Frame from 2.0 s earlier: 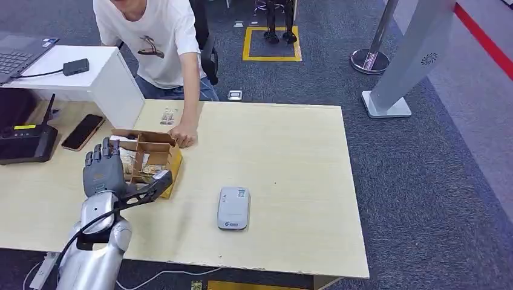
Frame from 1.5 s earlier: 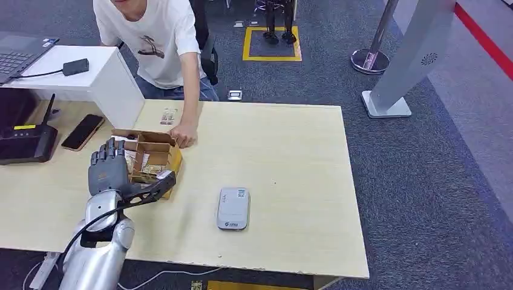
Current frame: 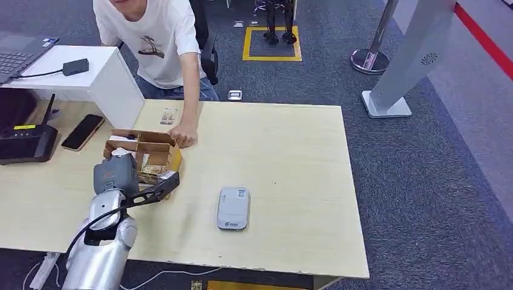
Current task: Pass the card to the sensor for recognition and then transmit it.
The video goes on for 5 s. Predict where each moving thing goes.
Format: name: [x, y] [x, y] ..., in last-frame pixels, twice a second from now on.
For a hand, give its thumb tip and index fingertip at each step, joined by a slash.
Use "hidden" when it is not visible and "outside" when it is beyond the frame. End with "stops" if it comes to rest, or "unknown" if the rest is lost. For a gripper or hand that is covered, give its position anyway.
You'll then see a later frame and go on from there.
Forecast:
yellow cardboard box with dividers: [142, 163] [142, 163] [142, 163] [142, 163] [142, 163] [142, 163] [142, 163] [142, 162] [144, 158] [150, 151] [147, 149]
left robot hand: [139, 178]/[130, 156] [139, 178]/[129, 150] [140, 181]/[127, 141] [141, 181]/[128, 140] [142, 182]/[129, 141] [143, 181]/[132, 143] [144, 179]/[135, 146] [144, 177]/[138, 148] [143, 169]/[139, 142] [143, 156]/[140, 125] [146, 155]/[143, 121]

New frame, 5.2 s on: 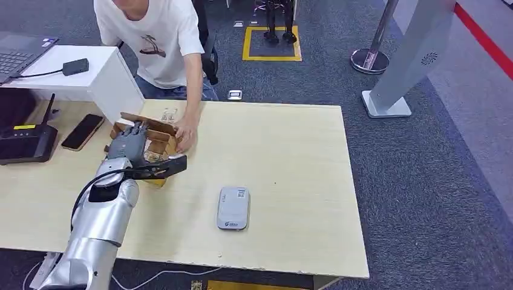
yellow cardboard box with dividers: [143, 149] [142, 147] [142, 155] [142, 159] [141, 160] stops
left robot hand: [147, 156]/[144, 123] [147, 161]/[147, 131] [149, 161]/[146, 128] [151, 161]/[147, 127] [155, 161]/[151, 126] [159, 161]/[155, 126] [155, 157]/[141, 115] [156, 164]/[142, 119] [155, 168]/[136, 121] [146, 180]/[117, 131] [135, 197]/[101, 151]

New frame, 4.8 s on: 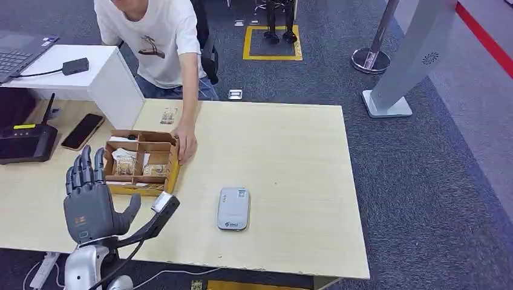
left robot hand: [136, 195]/[101, 148] [134, 199]/[100, 155] [134, 201]/[102, 158] [139, 200]/[109, 157] [139, 201]/[110, 159] [139, 201]/[112, 160] [143, 200]/[119, 159] [150, 201]/[129, 159] [156, 201]/[137, 159] [155, 199]/[136, 162] [146, 183]/[139, 174]

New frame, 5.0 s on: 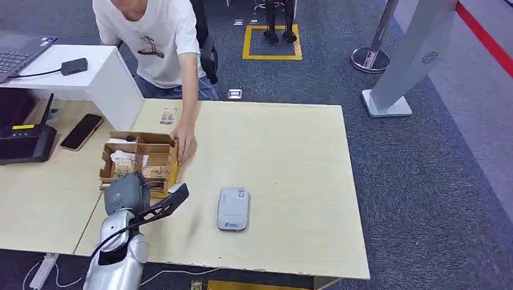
small tan printed card: [123, 168] [123, 168] [125, 169] [129, 169] [134, 170] [136, 170] [138, 153] [138, 143] [134, 131] [139, 122] [157, 119]
left robot hand: [146, 183]/[139, 174] [146, 183]/[139, 173] [144, 181]/[137, 171] [141, 177]/[135, 167] [137, 174]/[132, 163] [135, 171]/[130, 160] [132, 155]/[127, 143] [130, 145]/[125, 133] [126, 135]/[119, 121] [126, 129]/[115, 111] [135, 133]/[115, 103]
human hand on the right: [172, 136]/[179, 159] [172, 137]/[179, 159] [172, 137]/[179, 159] [172, 135]/[179, 159] [172, 134]/[179, 159] [172, 134]/[179, 159] [171, 133]/[178, 159] [170, 139]/[179, 162] [149, 127]/[155, 141] [140, 115]/[145, 122] [157, 111]/[163, 116]

